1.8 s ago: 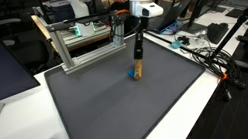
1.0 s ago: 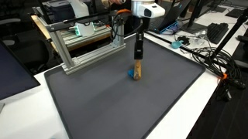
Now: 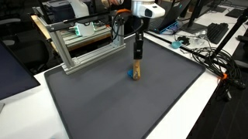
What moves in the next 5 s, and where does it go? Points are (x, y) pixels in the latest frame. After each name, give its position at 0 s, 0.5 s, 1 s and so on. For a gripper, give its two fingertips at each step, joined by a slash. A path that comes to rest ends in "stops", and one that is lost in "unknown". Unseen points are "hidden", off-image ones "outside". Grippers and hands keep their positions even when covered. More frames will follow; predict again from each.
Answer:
wooden dough roller: (137, 68) (137, 68) (136, 68) (136, 68) (136, 68) (135, 68) (135, 68) (134, 69) (133, 69) (131, 69) (117, 69)
gripper: (138, 55)/(137, 51) (137, 55)/(137, 51) (137, 55)/(137, 51) (137, 55)/(136, 51) (136, 55)/(136, 51) (136, 55)/(136, 51) (136, 56)/(135, 51) (135, 56)/(134, 51) (134, 56)/(134, 51) (133, 56)/(132, 51) (122, 57)/(122, 53)

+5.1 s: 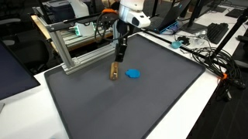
wooden dough roller: (115, 69) (110, 66) (115, 60) (126, 53) (132, 55) (131, 58) (130, 59) (132, 61) (134, 63) (135, 64) (135, 65)
gripper: (119, 57)/(119, 53) (108, 58)/(110, 53) (111, 49)/(116, 44) (124, 38)/(131, 34) (129, 40)/(138, 39) (128, 46)/(137, 46) (127, 47)/(136, 47) (128, 46)/(136, 48) (133, 47)/(140, 50) (133, 52)/(139, 56) (134, 52)/(140, 56)

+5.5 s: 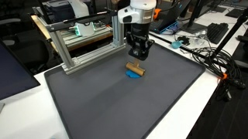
wooden dough roller: (136, 66) (135, 66) (134, 67) (133, 68) (132, 69) (133, 69) (134, 67) (136, 63) (136, 63) (135, 62) (136, 60)
gripper: (134, 53)/(141, 56) (132, 54)/(139, 58) (131, 55)/(138, 59) (129, 56)/(136, 60) (128, 58)/(135, 61) (129, 57)/(137, 59) (131, 56)/(139, 58) (134, 52)/(142, 53) (133, 52)/(141, 53) (128, 47)/(136, 48) (127, 45)/(134, 47)

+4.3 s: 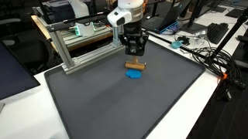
wooden dough roller: (135, 62) (136, 61) (136, 59) (135, 60) (134, 63) (135, 65) (136, 66) (136, 67) (135, 68) (130, 70) (123, 74)
gripper: (130, 51)/(138, 52) (126, 45)/(134, 46) (131, 43)/(138, 45) (133, 44)/(140, 47) (132, 50)/(139, 53) (134, 52)/(141, 56) (135, 53)/(141, 56) (134, 53)/(141, 57) (133, 54)/(140, 57) (129, 56)/(135, 60) (124, 60)/(130, 64)

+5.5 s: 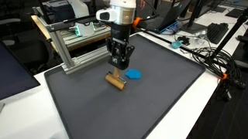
wooden dough roller: (116, 78) (121, 59) (125, 42) (119, 40) (113, 33) (115, 30) (114, 30) (113, 30) (112, 30) (111, 29) (108, 29)
gripper: (114, 61)/(121, 65) (113, 41)/(123, 43) (121, 24)/(130, 24) (116, 27)/(123, 25) (108, 19)/(115, 18) (110, 16)/(117, 14) (110, 15)/(117, 14) (109, 16)/(116, 14) (107, 15)/(114, 14) (106, 15)/(113, 13) (103, 14)/(109, 13)

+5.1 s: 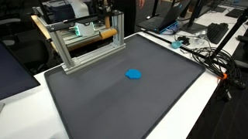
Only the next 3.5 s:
gripper: (103, 14)/(109, 13) (102, 14)/(108, 12) (98, 14)/(110, 11) (98, 13)/(111, 10) (99, 10)/(112, 8) (101, 0)/outside outside (130, 10)/(146, 6)

